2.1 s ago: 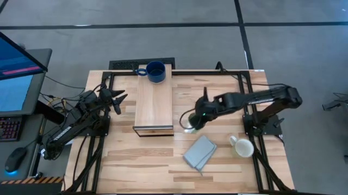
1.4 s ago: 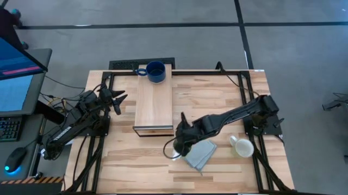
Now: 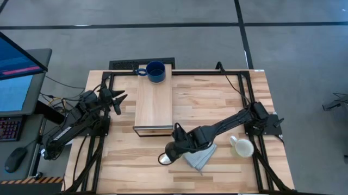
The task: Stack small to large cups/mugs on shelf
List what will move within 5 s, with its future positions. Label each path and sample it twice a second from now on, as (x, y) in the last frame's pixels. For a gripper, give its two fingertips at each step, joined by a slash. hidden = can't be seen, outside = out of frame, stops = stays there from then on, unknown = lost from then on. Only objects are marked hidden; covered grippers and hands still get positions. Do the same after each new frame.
green mug with white handle: (171, 155) (170, 157) (169, 158) (168, 158) (167, 159) (166, 160) (166, 160) (164, 161) (161, 164) stops
robot's right gripper: (177, 147)/(177, 147) (174, 153)/(174, 153) (174, 153)/(175, 152) (174, 152)/(175, 152) (173, 154)/(174, 153) (171, 155)/(173, 154) (170, 155)/(172, 154) (168, 157)/(173, 155) (163, 164)/(169, 160) (165, 167)/(171, 164) (166, 169)/(172, 165)

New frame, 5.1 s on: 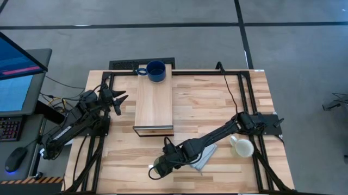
robot's left gripper: (127, 92)/(128, 95) (127, 92)/(128, 95) (127, 92)/(128, 95) (127, 92)/(129, 96) (127, 92)/(129, 96) (127, 92)/(129, 96) (127, 92)/(129, 96) (127, 92)/(128, 95) (127, 92)/(128, 95) (125, 90)/(127, 95) (103, 103)/(102, 109)
robot's right gripper: (166, 169)/(172, 165) (167, 166)/(173, 162) (169, 150)/(175, 144) (187, 106)/(192, 98) (207, 68)/(213, 60) (218, 74)/(222, 67) (227, 90)/(230, 83) (223, 95)/(226, 89) (221, 95)/(225, 89) stops

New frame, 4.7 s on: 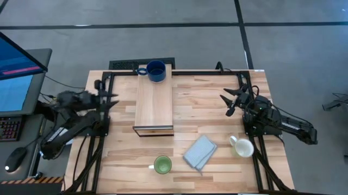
robot's left gripper: (118, 95)/(119, 100) (107, 97)/(107, 103) (128, 98)/(126, 103) (144, 111)/(143, 117) (149, 133)/(148, 138) (152, 147)/(151, 152) (153, 161)/(153, 166) (149, 161)/(151, 166) (148, 155)/(150, 160) (148, 155)/(150, 160) (146, 154)/(149, 163)

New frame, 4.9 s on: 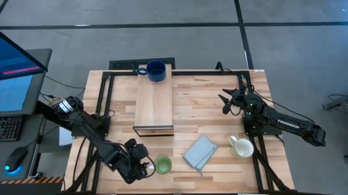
green mug with white handle: (163, 165) (163, 165) (163, 165) (163, 165) (163, 164) (163, 164) (165, 164) (165, 164) (165, 161) (166, 159) (166, 158)
robot's left gripper: (146, 154)/(149, 162) (147, 159)/(149, 169) (151, 160)/(153, 171) (154, 160)/(156, 170) (153, 159)/(155, 168) (152, 157)/(155, 167) (155, 157)/(157, 166) (155, 159)/(157, 165) stops

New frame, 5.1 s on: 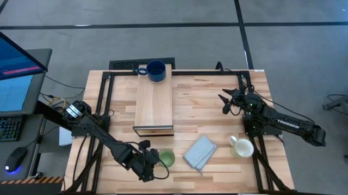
green mug with white handle: (166, 158) (162, 156) (158, 154) (154, 147) (151, 124) (150, 102) (151, 89) (155, 88) stops
robot's left gripper: (157, 160)/(157, 162) (156, 159)/(156, 161) (151, 157)/(151, 159) (144, 150)/(144, 152) (140, 127)/(140, 129) (141, 103)/(141, 104) (142, 90)/(142, 92) (145, 89)/(145, 90) stops

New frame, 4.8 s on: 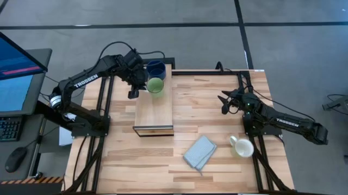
robot's left gripper: (146, 87)/(146, 89) (146, 86)/(146, 88) (146, 86)/(146, 88) (148, 85)/(147, 89) (146, 81)/(146, 88) (144, 81)/(144, 88) (141, 69)/(142, 76) (121, 77)/(121, 85) (121, 96)/(122, 103) (124, 99)/(125, 106) (124, 98)/(124, 105)
robot's right gripper: (217, 96)/(221, 92) (217, 96)/(221, 92) (217, 96)/(221, 91) (217, 96)/(221, 92) (217, 96)/(221, 92) (217, 96)/(221, 92) (217, 96)/(221, 92) (217, 97)/(221, 92) (215, 99)/(218, 94) (216, 100)/(217, 94) (231, 113)/(232, 110)

